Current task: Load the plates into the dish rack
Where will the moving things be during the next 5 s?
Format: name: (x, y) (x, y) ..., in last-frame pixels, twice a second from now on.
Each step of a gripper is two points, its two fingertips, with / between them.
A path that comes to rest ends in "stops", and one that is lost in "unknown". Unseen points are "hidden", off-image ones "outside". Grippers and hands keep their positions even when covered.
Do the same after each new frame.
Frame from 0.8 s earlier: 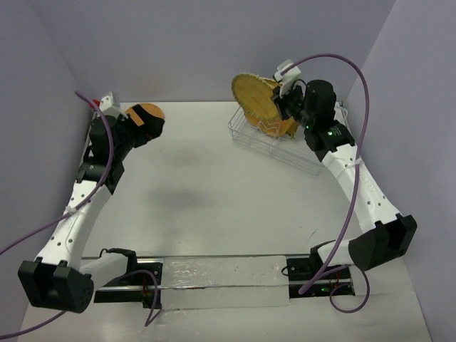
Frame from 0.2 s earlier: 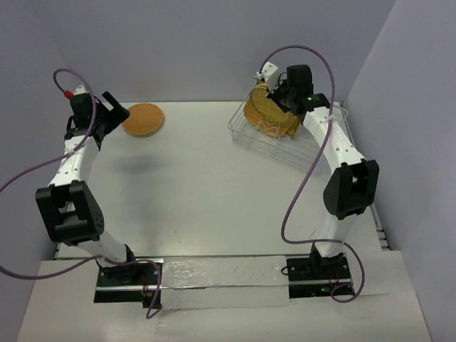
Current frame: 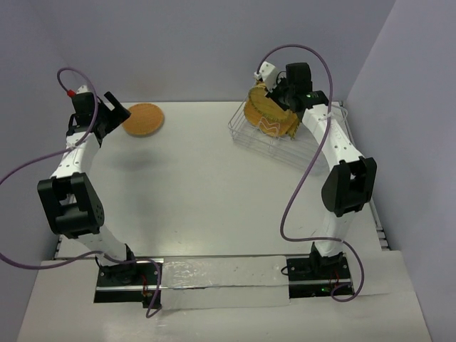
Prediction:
round yellow-green woven plate: (269, 104) (268, 109) (268, 115) (270, 120) stops
round orange woven plate: (142, 119) (142, 119) (142, 119) (142, 119) (142, 119) (142, 119) (144, 118) (151, 119) (179, 135) (213, 153) (221, 157)
robot's left gripper: (112, 126)/(129, 113) (113, 124)/(131, 112) (114, 123)/(131, 111) (113, 125)/(130, 113) (114, 131)/(130, 119) (119, 138)/(134, 125) (127, 132)/(135, 124) (132, 124)/(132, 124) (151, 128)/(151, 128) (192, 151)/(192, 151) (198, 156)/(198, 156)
robot's right gripper: (280, 97)/(280, 97) (280, 101)/(280, 100) (278, 105)/(278, 105) (276, 112)/(278, 109) (273, 107)/(283, 94) (274, 80)/(297, 63) (281, 70)/(309, 59) (290, 72)/(320, 63) (257, 121)/(276, 109) (243, 154)/(257, 141) (240, 164)/(245, 155)

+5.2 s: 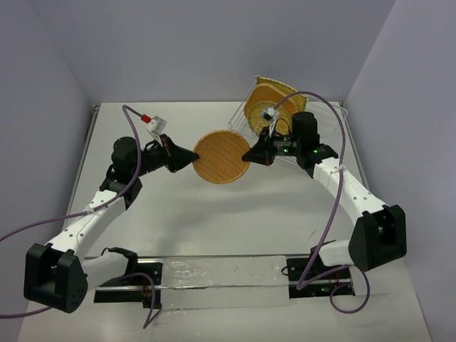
round orange woven plate: (222, 157) (257, 95) (266, 105) (269, 116) (269, 116) (269, 110) (269, 116) (267, 126) stops
robot's left gripper: (197, 153)/(199, 154) (156, 119)/(175, 116) (120, 130)/(139, 119) (123, 134)/(141, 122) (123, 134)/(141, 122) (124, 133)/(142, 122) (125, 134)/(142, 123) (126, 134)/(143, 123) (125, 134)/(142, 122) (117, 134)/(135, 122) (117, 153)/(133, 138)
robot's right gripper: (242, 156)/(243, 156) (278, 99)/(278, 99) (282, 104)/(282, 104) (283, 113)/(284, 112) (284, 112)/(284, 111) (283, 105)/(284, 105) (282, 112)/(282, 111) (277, 124)/(277, 123) (268, 127)/(281, 111) (277, 93)/(304, 86) (310, 160)/(331, 174)

